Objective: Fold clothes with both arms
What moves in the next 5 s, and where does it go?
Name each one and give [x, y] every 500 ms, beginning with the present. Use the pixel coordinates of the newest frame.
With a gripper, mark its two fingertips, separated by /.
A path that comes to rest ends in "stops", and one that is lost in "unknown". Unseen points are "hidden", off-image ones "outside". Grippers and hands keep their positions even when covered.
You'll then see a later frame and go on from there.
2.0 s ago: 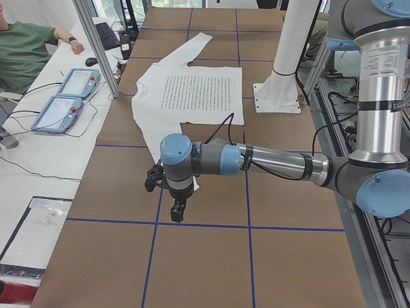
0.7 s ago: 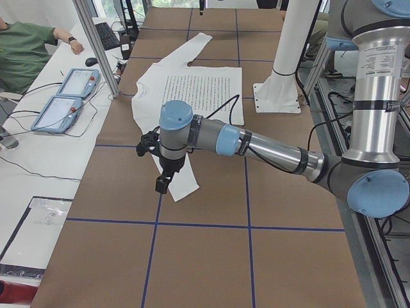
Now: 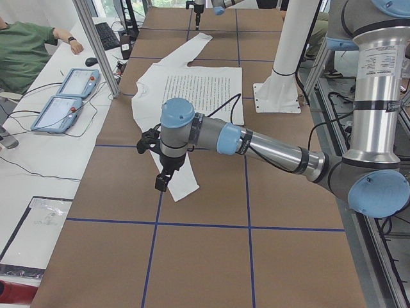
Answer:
robot's right gripper: [197, 30]/[198, 26] [199, 34]/[200, 29] [200, 35]/[201, 31] [201, 35]/[201, 32] [200, 34]/[200, 34] [197, 32]/[197, 32] [193, 24]/[193, 24] [184, 18]/[184, 18] [176, 26]/[176, 25] [165, 44]/[165, 44] [163, 76]/[163, 75]

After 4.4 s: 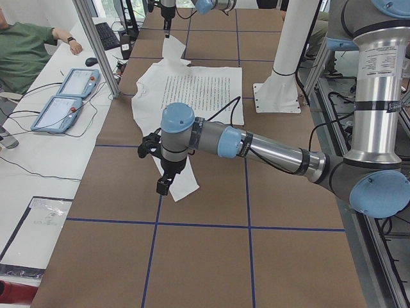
robot's left gripper: [164, 193]/[177, 174] [165, 194]/[177, 175] [165, 194]/[177, 175] [165, 194]/[177, 174] [154, 189]/[168, 171] [142, 186]/[156, 168] [155, 177]/[165, 159] [175, 184]/[183, 167] [186, 188]/[192, 172] [188, 196]/[195, 180] [190, 192]/[198, 177]
robot's right gripper: [168, 37]/[168, 37] [162, 69]/[163, 69] [163, 86]/[163, 85] [159, 91]/[160, 88] [158, 91]/[161, 81] [155, 74]/[156, 64] [157, 60]/[158, 52] [167, 45]/[166, 38] [176, 34]/[174, 28] [183, 31]/[181, 25] [184, 30]/[182, 24]

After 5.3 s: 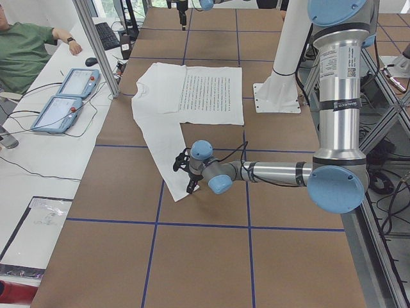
white long-sleeved printed shirt: [181, 108] [181, 108] [181, 108] [182, 107] [183, 103] [183, 100] [185, 98] [186, 96] stops
robot's left gripper: [190, 191]/[197, 177] [193, 188]/[196, 183] [194, 186]/[195, 184] [192, 178]/[192, 178] [176, 154]/[176, 154] [161, 117]/[161, 116] [156, 79]/[156, 78] [166, 59]/[166, 59] [180, 59]/[180, 59] [189, 63]/[189, 60] [190, 70]/[193, 58]
robot's right gripper: [184, 30]/[182, 24] [184, 30]/[182, 24] [184, 30]/[182, 24] [184, 30]/[182, 24] [188, 21]/[186, 15] [194, 7]/[191, 1] [198, 4]/outside [199, 3]/outside [199, 3]/outside [199, 2]/outside [198, 6]/[194, 0]

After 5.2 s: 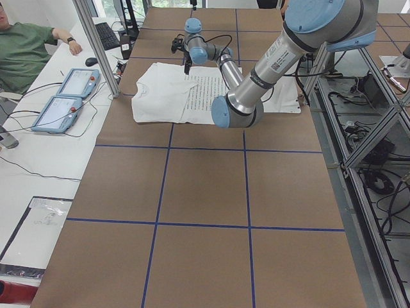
robot's left gripper: [187, 74]/[191, 62] [174, 89]/[181, 77] [158, 104]/[169, 93] [151, 115]/[163, 104] stops
robot's right gripper: [195, 10]/[192, 4] [190, 27]/[188, 20] [190, 52]/[188, 43] [184, 73]/[183, 63] [180, 90]/[180, 80] [182, 93]/[182, 85] [182, 94]/[182, 87] stops

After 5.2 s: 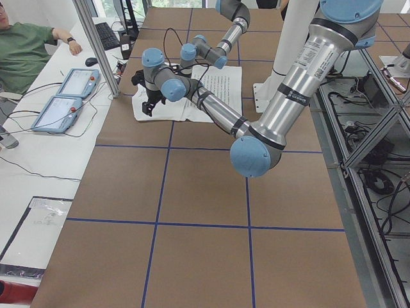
robot's left gripper: [150, 115]/[163, 104] [151, 115]/[163, 104] [151, 115]/[163, 104] [151, 115]/[164, 104] [151, 115]/[164, 105] [151, 115]/[164, 105] [151, 115]/[164, 105] [156, 116]/[166, 103] [180, 116]/[187, 102] [205, 120]/[209, 105] [225, 121]/[226, 106]
robot's right gripper: [183, 93]/[183, 88] [184, 92]/[183, 88] [183, 91]/[183, 88] [183, 86]/[183, 86] [181, 76]/[181, 76] [180, 68]/[179, 68] [180, 68]/[180, 66] [182, 68]/[181, 59] [202, 59]/[201, 51] [221, 61]/[221, 55] [229, 63]/[229, 58]

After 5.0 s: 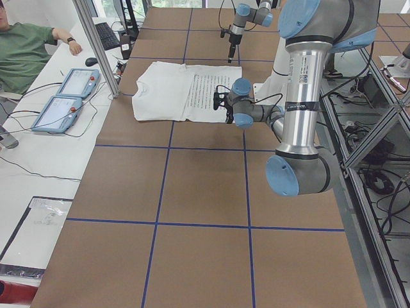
robot's left gripper: [226, 121]/[227, 106] [234, 121]/[234, 109] [239, 123]/[238, 111] [240, 125]/[240, 113] [240, 123]/[240, 115] [239, 120]/[239, 117] [238, 117]/[238, 117] [238, 113]/[238, 112] [239, 108]/[239, 108] stops
robot's right gripper: [229, 63]/[229, 58] [229, 63]/[229, 58] [229, 63]/[230, 58] [229, 63]/[230, 58] [230, 63]/[230, 58] [230, 63]/[230, 58] [231, 63]/[231, 59] [233, 63]/[234, 59] [236, 65]/[237, 62] [238, 67]/[239, 64] [240, 69]/[241, 66]

